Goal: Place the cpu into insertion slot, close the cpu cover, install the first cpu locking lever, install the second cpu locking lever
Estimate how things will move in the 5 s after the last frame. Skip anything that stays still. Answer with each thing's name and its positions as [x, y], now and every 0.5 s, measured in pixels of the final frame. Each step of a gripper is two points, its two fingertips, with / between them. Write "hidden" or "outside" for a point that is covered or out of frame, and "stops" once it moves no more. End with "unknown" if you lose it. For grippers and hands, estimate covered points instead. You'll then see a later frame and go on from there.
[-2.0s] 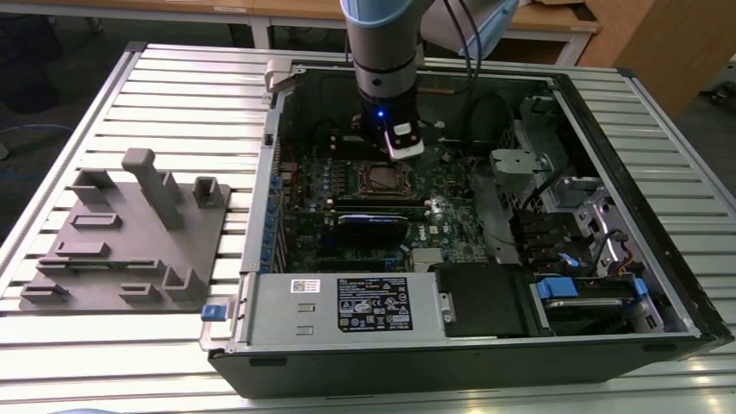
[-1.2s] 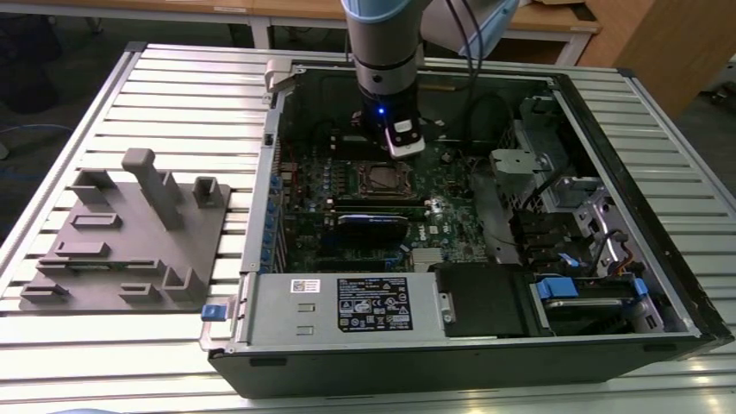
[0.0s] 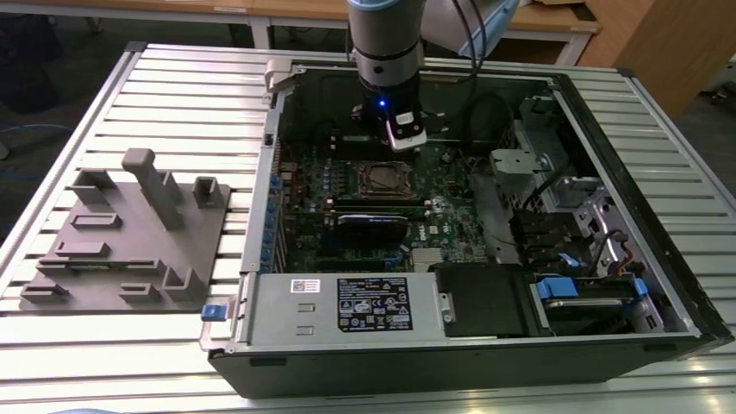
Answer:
gripper: [395, 154]/[395, 154] [396, 157]/[395, 157] [396, 159]/[396, 159] [396, 160]/[396, 160] [395, 164]/[395, 164] [395, 165]/[394, 165] [387, 166]/[387, 166] stops

